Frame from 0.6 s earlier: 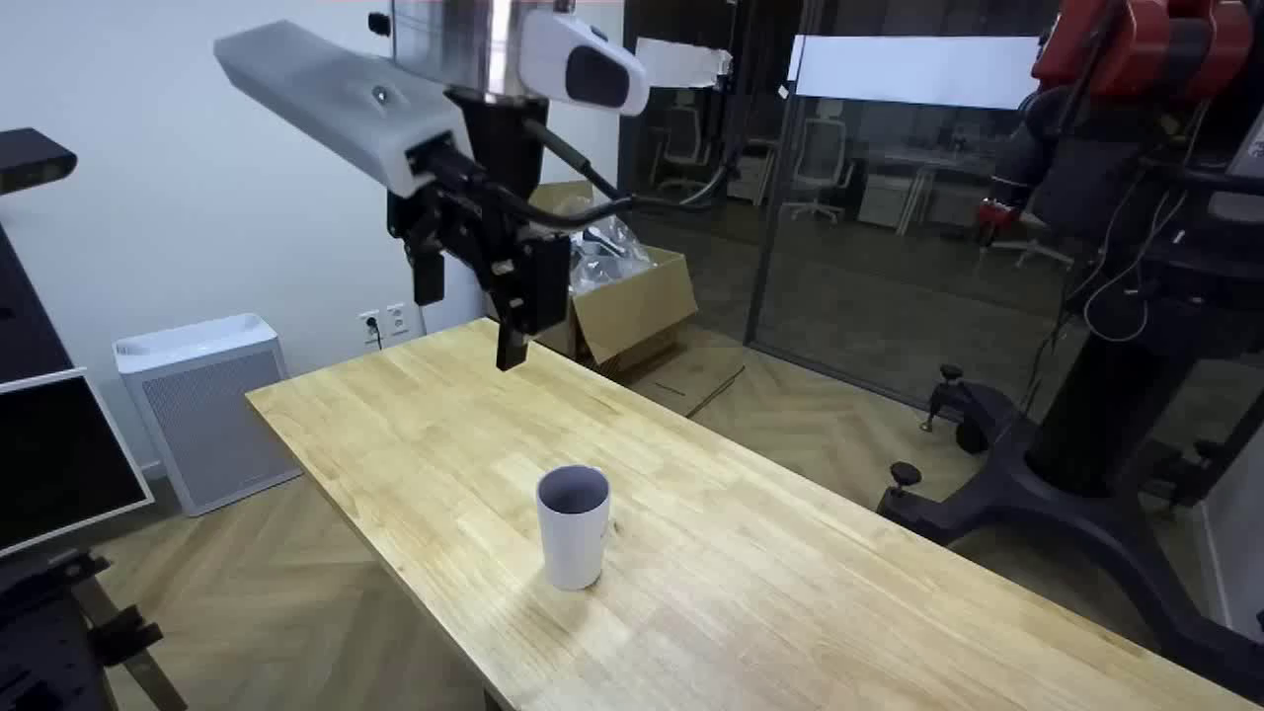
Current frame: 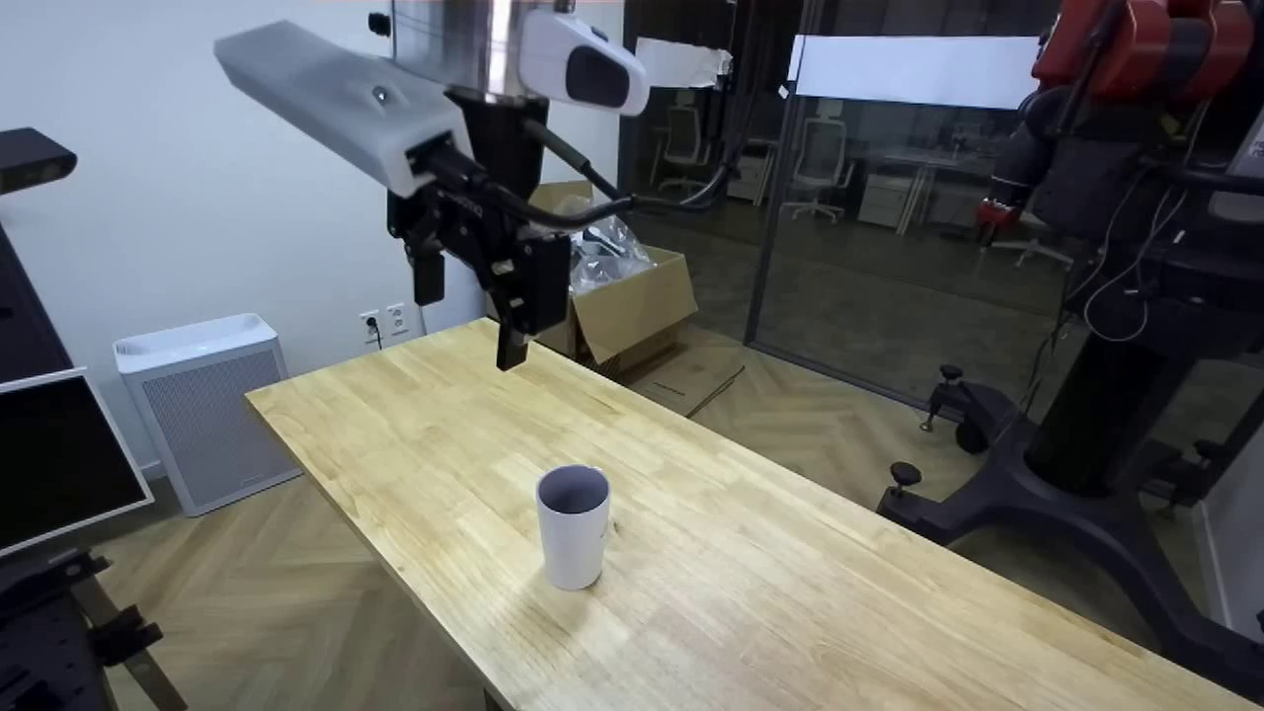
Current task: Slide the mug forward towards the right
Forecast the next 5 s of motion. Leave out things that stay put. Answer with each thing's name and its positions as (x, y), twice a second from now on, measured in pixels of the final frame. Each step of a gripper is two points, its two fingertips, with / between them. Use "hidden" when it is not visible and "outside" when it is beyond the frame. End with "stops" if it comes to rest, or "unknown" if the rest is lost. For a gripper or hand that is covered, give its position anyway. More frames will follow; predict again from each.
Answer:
white mug: (573, 525) (573, 525) (573, 525) (573, 525) (573, 525) (573, 525) (573, 525) (572, 527) (556, 521) (542, 518) (533, 519)
black robot gripper: (429, 302)/(508, 367) (513, 335)/(585, 398) (598, 368)/(663, 428) (607, 443)/(664, 508) (581, 455)/(636, 512) (580, 470)/(639, 517) (574, 478)/(634, 519) (566, 491)/(610, 521) (567, 508)/(586, 520) (564, 515)/(571, 522) (555, 517)/(563, 525)

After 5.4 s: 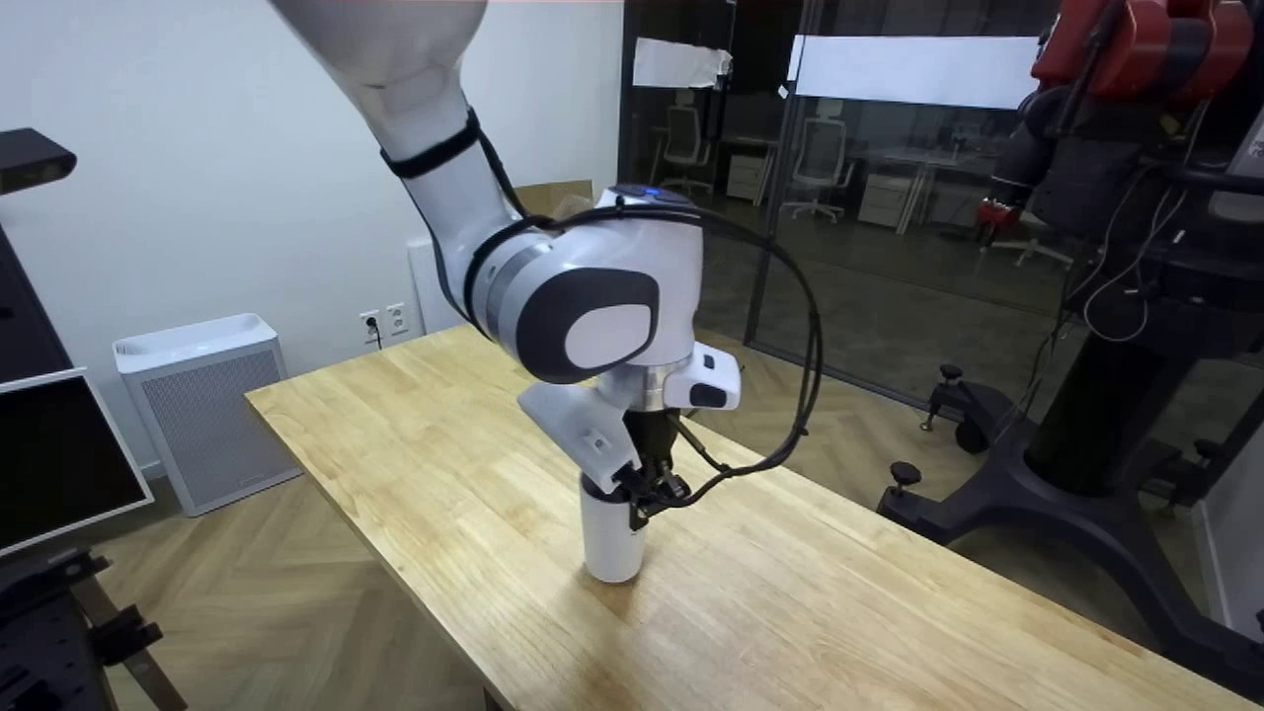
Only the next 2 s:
white mug: (612, 523) (693, 542) (715, 527) (734, 505) (735, 504)
black robot gripper: (628, 521)/(636, 529) (708, 541)/(712, 551) (721, 533)/(723, 543) (730, 511)/(728, 521) (729, 468)/(713, 514)

